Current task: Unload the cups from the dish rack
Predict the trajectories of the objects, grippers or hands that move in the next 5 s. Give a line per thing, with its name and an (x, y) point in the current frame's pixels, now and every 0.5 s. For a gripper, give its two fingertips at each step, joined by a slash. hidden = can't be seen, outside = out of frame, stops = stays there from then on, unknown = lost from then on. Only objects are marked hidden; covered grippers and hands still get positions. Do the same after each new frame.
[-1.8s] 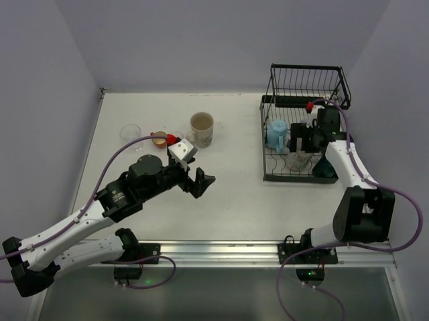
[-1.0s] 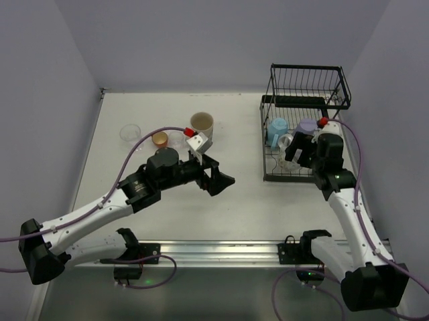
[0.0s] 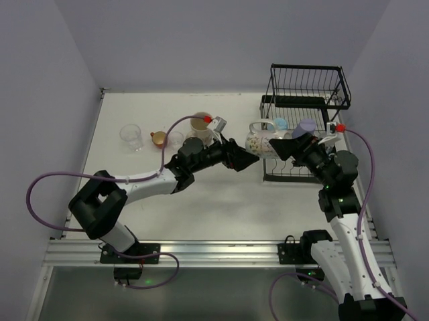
white floral mug with orange interior: (264, 141) (256, 142) (250, 150) (202, 162) (160, 173) (144, 172) stops
robot's left gripper: (246, 150)/(259, 158) (259, 148)/(264, 155) (254, 158)/(254, 160) (211, 163)/(213, 164) (161, 174)/(164, 173) (149, 171)/(154, 170) (138, 154)/(161, 150) (178, 141)/(196, 153) (188, 162)/(205, 181) (189, 165)/(205, 185) (189, 165)/(206, 185)
robot's right gripper: (271, 139)/(284, 143) (265, 142)/(272, 145) (263, 141)/(267, 144) (262, 142)/(270, 145) (261, 147)/(271, 148) (261, 153)/(273, 152) (269, 154)/(287, 155) (306, 145)/(329, 156) (324, 154)/(347, 168) (320, 158)/(341, 171) (319, 158)/(338, 169)

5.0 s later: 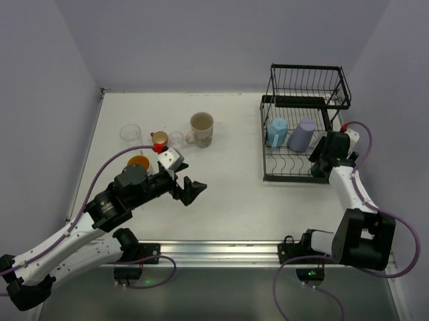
dark green mug: (322, 168) (313, 160) (289, 152) (260, 158) (247, 160) (231, 161) (193, 170) (176, 171) (171, 169) stops
robot's left gripper: (189, 165)/(206, 185) (191, 165)/(208, 184) (220, 171)/(233, 185) (237, 167)/(247, 179) (243, 165)/(248, 174) (238, 167)/(240, 168) (197, 173)/(199, 174) (181, 170)/(183, 171) (176, 169)/(184, 171) (171, 152)/(191, 158) (173, 142)/(193, 153)
robot's right gripper: (319, 158)/(338, 169) (314, 148)/(333, 159) (288, 149)/(302, 155) (261, 157)/(266, 158) (249, 162)/(253, 163) (242, 161)/(247, 163) (248, 155)/(259, 157) (247, 157)/(260, 158) (251, 158)/(268, 158) (266, 140)/(289, 144) (270, 128)/(293, 132)

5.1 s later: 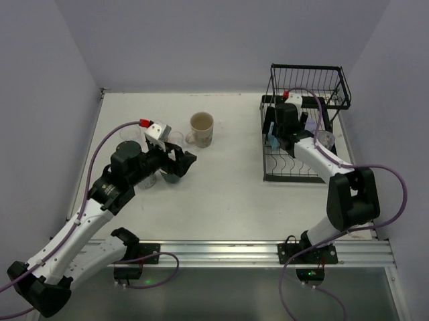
light blue mug: (277, 132) (277, 132) (277, 137) (276, 142) (276, 146) (276, 146) (279, 143) (261, 147) (246, 149) (231, 152) (211, 163)
robot's left gripper: (176, 145)/(195, 156) (179, 146)/(197, 158) (180, 146)/(198, 159) (213, 156)/(225, 170) (216, 158)/(229, 172) (214, 156)/(228, 170) (219, 157)/(232, 170) (230, 157)/(241, 168) (236, 155)/(245, 164) (239, 156)/(239, 157) (216, 164)/(218, 165)
robot's right gripper: (270, 125)/(293, 129) (268, 124)/(290, 127) (274, 126)/(291, 129) (283, 132)/(293, 135) (268, 137)/(290, 140) (269, 136)/(286, 138) (277, 138)/(295, 142) (261, 141)/(270, 144) (250, 146)/(254, 149) (243, 146)/(245, 151) (254, 138)/(270, 141)

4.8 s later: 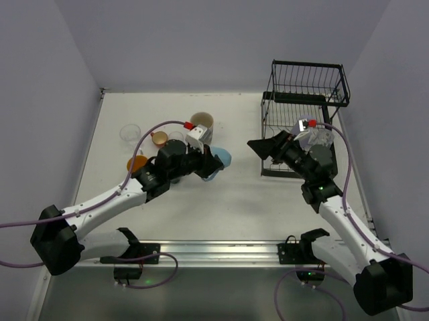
light blue mug: (214, 161) (204, 167) (204, 163) stops
lavender plastic cup: (302, 132) (302, 132) (302, 132) (302, 132) (300, 134) (300, 131) (269, 139) (247, 142) (219, 156) (185, 180) (173, 193)
robot's left gripper: (221, 162)/(222, 163) (210, 172)/(211, 172) (203, 162)/(213, 167) (198, 153)/(216, 161) (200, 155)/(218, 163) (217, 154)/(230, 164) (231, 150)/(243, 160) (240, 149)/(244, 153) (226, 155)/(226, 155) (188, 189)/(188, 190) (179, 198)/(186, 202)
robot's right gripper: (249, 142)/(260, 144) (277, 131)/(300, 137) (293, 128)/(316, 135) (294, 124)/(315, 129) (298, 123)/(312, 126) (301, 125)/(316, 131) (276, 139)/(284, 139) (259, 146)/(262, 145) (255, 148)/(262, 149) (269, 138)/(287, 139) (285, 136)/(307, 143)

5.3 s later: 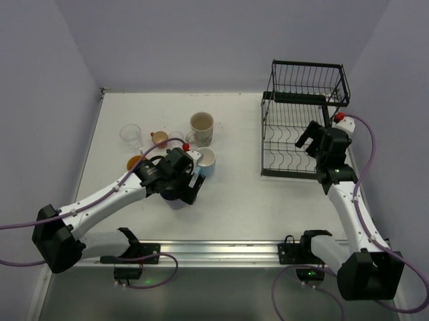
clear glass tumbler: hidden (323, 139) (323, 139) (322, 139) (314, 141) (301, 141) (282, 144) (264, 147) (249, 149) (239, 168) hidden
robot's left gripper: (175, 188)/(194, 199) (182, 162)/(202, 177) (186, 165)/(204, 182) (186, 164)/(204, 182) (191, 165)/(207, 183) (216, 155)/(231, 169) (240, 143)/(254, 150) (255, 145)/(260, 149) (252, 152)/(253, 152) (238, 170)/(239, 170) (229, 202)/(229, 203)
robot's right gripper: (302, 136)/(325, 147) (315, 134)/(336, 146) (315, 132)/(336, 143) (319, 133)/(333, 139) (311, 141)/(325, 149) (302, 134)/(314, 142) (285, 141)/(291, 144) (269, 147)/(271, 149) (263, 147)/(265, 150) (268, 145)/(278, 148) (279, 146)/(296, 150)

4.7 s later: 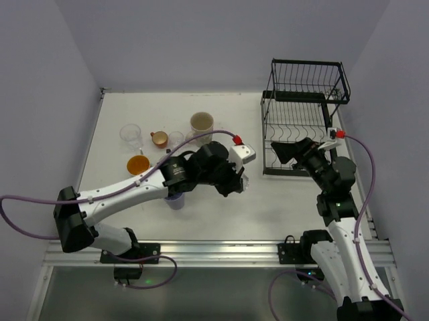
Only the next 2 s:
clear glass tumbler: (237, 181) hidden hidden hidden (213, 197)
robot's left gripper: (239, 186)/(240, 186) (226, 201)/(226, 202) (220, 204)/(222, 207) (214, 194)/(227, 211) (224, 172)/(242, 193)
robot's right gripper: (273, 143)/(287, 145) (283, 147)/(300, 151) (285, 146)/(303, 151) stops

